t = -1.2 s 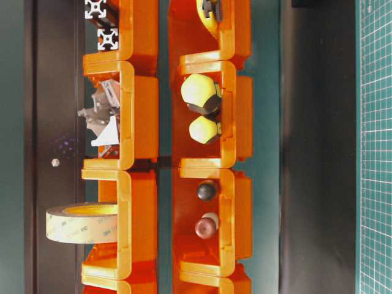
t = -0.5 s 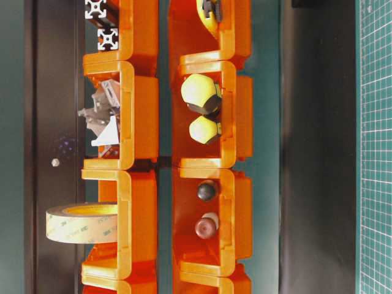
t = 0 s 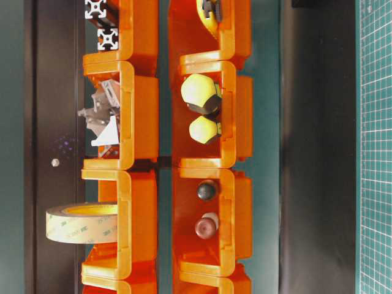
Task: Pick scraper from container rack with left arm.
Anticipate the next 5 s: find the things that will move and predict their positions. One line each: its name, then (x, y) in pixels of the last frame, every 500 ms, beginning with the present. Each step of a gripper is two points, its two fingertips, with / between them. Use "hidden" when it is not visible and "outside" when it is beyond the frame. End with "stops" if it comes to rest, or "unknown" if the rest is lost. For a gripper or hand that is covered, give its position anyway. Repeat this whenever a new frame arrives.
metal scraper with wooden handle: hidden hidden hidden hidden hidden hidden (198, 290) (183, 269) (220, 199) (286, 137) (312, 129)
black robot gripper: outside outside outside outside outside outside outside outside outside (221, 147)/(256, 163) (227, 128)/(285, 155)

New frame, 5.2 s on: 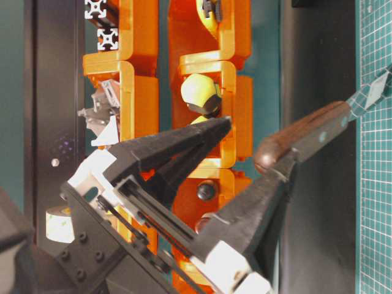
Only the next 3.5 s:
metal scraper with wooden handle: (322, 126) (332, 137) (358, 125) (380, 122) stops
black robot gripper: (229, 121)/(296, 153) (275, 174)/(329, 177) (293, 225)/(315, 230) outside outside outside outside outside

